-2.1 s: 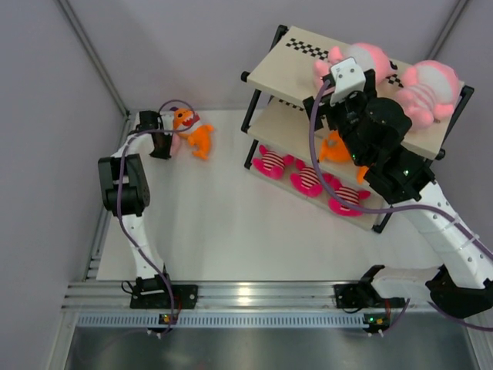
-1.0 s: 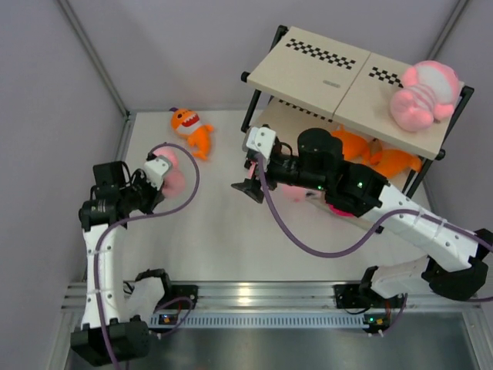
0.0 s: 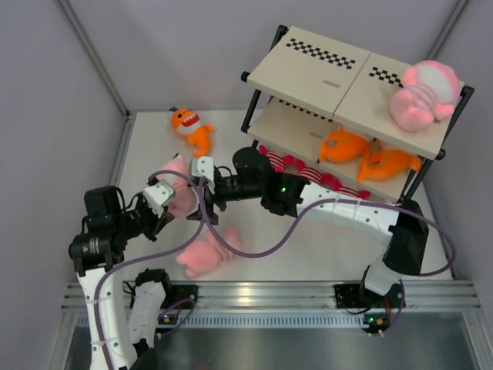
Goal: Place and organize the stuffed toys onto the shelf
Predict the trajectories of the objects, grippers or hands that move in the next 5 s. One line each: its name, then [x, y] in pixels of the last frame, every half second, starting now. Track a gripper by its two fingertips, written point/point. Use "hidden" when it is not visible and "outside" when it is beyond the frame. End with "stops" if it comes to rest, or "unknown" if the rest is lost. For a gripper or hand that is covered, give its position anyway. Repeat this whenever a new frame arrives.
pink striped plush toy: [208, 253] [209, 241] [209, 239] [209, 239] [209, 239] [209, 239] [209, 239] [209, 239] [210, 239] [210, 227] [208, 213]
pink striped plush toy: [177, 187] [169, 187] [176, 189] [195, 156] [314, 47] [349, 63] [353, 69] [361, 72] [364, 74] stops
robot's left gripper: [173, 215]/[173, 215] [172, 216]/[173, 216] [170, 213]/[174, 217] [145, 201]/[169, 217] [139, 203]/[165, 216] [142, 204]/[167, 218] [147, 210]/[172, 223] [155, 230]/[173, 244] [176, 228]/[188, 245] [188, 231]/[188, 231] [185, 206]/[185, 206]
robot's right gripper: [187, 218]/[187, 187] [169, 201]/[169, 200] [177, 199]/[177, 197] [196, 175]/[196, 174] [303, 47]/[305, 46] [341, 73]/[342, 73] [328, 82]/[359, 76] [338, 85]/[374, 73] [344, 99]/[381, 83] [297, 111]/[328, 84] [235, 221]/[233, 190]

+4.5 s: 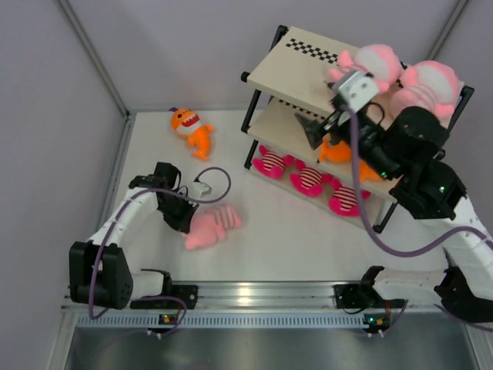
pink striped plush toy: [210, 227] [208, 213] [206, 201] [205, 202] [210, 203] [214, 195] [234, 134] [254, 59] [267, 42] [275, 34] [270, 41]
robot's left gripper: [188, 231]/[188, 231] [185, 206]/[185, 206] [185, 212]/[185, 212] [184, 212]/[184, 212] [189, 210]/[189, 210] [170, 179]/[191, 198] [163, 161]/[188, 178] [170, 126]/[196, 143] [217, 89]/[238, 119] [230, 78]/[236, 111] [238, 66]/[241, 93]
robot's right gripper: [297, 111]/[327, 84] [235, 221]/[233, 190] [222, 211]/[216, 188] [229, 200]/[220, 183] [225, 195]/[219, 177] [226, 192]/[227, 186] [236, 156]/[239, 152] [236, 85]/[241, 84] [247, 67]/[252, 67] [252, 52]/[256, 53] [249, 62]/[252, 64]

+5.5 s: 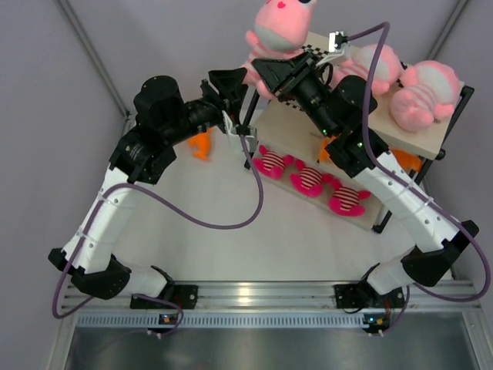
pink striped plush toy: [279, 39] [287, 39] [283, 38] [285, 38] [302, 44] [298, 43] [304, 43] [309, 41] [311, 43] stops
robot's left gripper: [245, 69]/[247, 84] [245, 65]/[247, 82] [246, 64]/[249, 81] [249, 66]/[249, 66] [258, 59]/[258, 59] [255, 48]/[255, 48] [266, 54]/[266, 54] [278, 54]/[279, 56] [261, 39]/[277, 61] [194, 111]/[213, 129] [182, 178]/[194, 189]
robot's right gripper: [255, 61]/[259, 62] [261, 60]/[264, 61] [255, 59]/[258, 60] [253, 54]/[260, 57] [266, 60]/[286, 64] [294, 60]/[316, 61] [300, 67]/[323, 67] [327, 72]/[351, 72] [317, 76]/[340, 75] [313, 86]/[336, 83] [315, 90]/[339, 85]

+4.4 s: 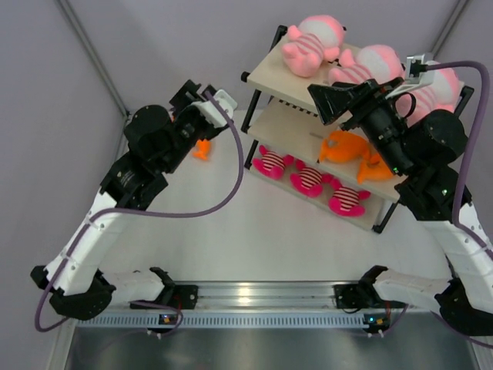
orange shark plush toy: [193, 132] [193, 132] [193, 132] [192, 131] [191, 130] [191, 133] [192, 138] [184, 143] [180, 155] [211, 155] [270, 131]
robot's left gripper: [202, 84]/[222, 104] [193, 179]/[203, 192] [192, 149]/[207, 157] [198, 136]/[212, 141] [201, 138]/[203, 138] [199, 142]/[208, 144] [204, 144]/[204, 144] [193, 154]/[193, 154] [173, 181]/[173, 181] [202, 176]/[202, 176] [251, 148]/[251, 148]
robot's right gripper: [312, 84]/[335, 82] [315, 89]/[339, 85] [316, 94]/[342, 89] [318, 95]/[348, 90] [310, 98]/[340, 92] [314, 98]/[345, 92] [314, 99]/[345, 93] [316, 104]/[346, 95] [325, 107]/[356, 95] [319, 105]/[350, 92] [329, 102]/[361, 91]

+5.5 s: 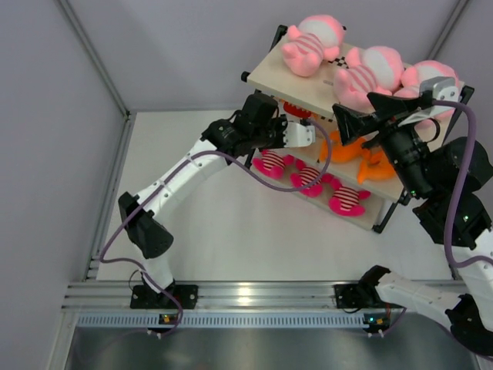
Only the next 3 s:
robot's left gripper: [279, 133]/[279, 133] [284, 114]/[287, 138] [257, 105]/[269, 135] [180, 185]/[199, 205] [157, 206]/[182, 219] [150, 200]/[178, 209] [150, 200]/[177, 208]
robot's right gripper: [336, 103]/[369, 92] [352, 107]/[386, 97] [379, 126]/[412, 119] [440, 183]/[469, 195] [420, 208]/[453, 217] [417, 210]/[450, 216] [377, 206]/[408, 202]

